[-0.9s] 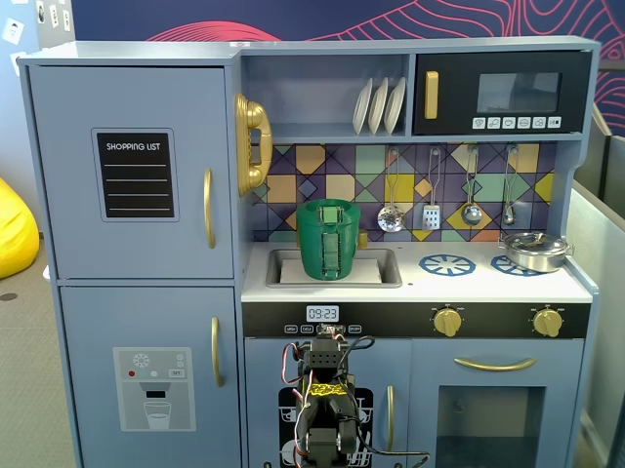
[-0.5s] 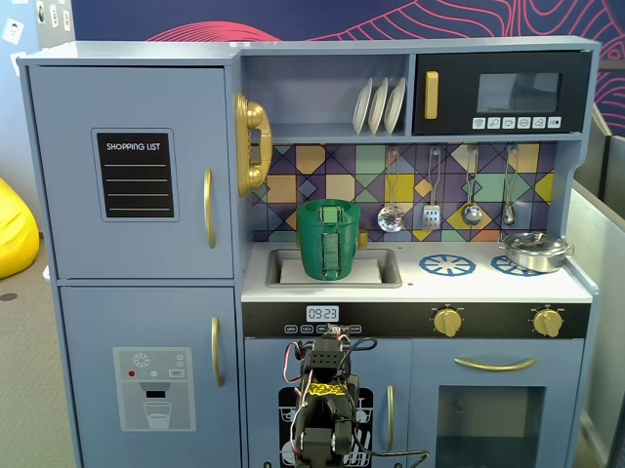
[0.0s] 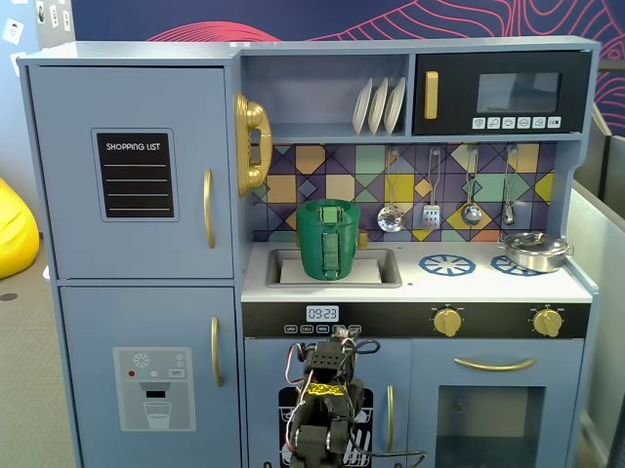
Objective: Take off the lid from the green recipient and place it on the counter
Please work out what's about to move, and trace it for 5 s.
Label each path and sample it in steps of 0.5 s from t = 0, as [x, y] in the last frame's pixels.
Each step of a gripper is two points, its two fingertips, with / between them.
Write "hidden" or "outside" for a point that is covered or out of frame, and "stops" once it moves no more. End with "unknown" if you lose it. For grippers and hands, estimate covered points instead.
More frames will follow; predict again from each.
green plastic lid: [328, 212] [328, 212] [328, 212] [328, 212] [328, 212] [328, 212] [328, 212] [326, 206] [359, 197] [411, 216] [450, 253]
robot gripper: [339, 369]/[346, 369] [325, 276]/[335, 276] [318, 236]/[340, 236] [318, 218]/[343, 217] [318, 212]/[345, 211] [320, 213]/[344, 212] [322, 214]/[340, 214] [321, 209]/[336, 208] [350, 200]/[364, 199] [398, 218]/[413, 219] [436, 252]/[451, 255]

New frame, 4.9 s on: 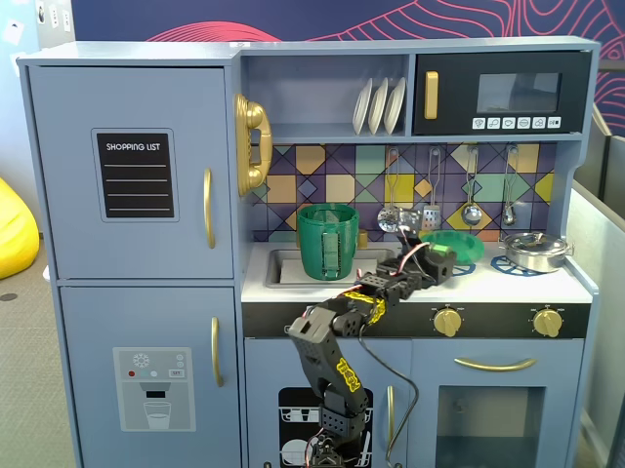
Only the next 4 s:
green plastic lid: [450, 248] [450, 272] [442, 272] stops
robot gripper: [436, 248]/[450, 251] [436, 269]/[452, 272] [428, 267]/[450, 275] [389, 295]/[407, 300] [351, 323]/[363, 325] [321, 350]/[329, 350] [326, 368]/[332, 368] stops

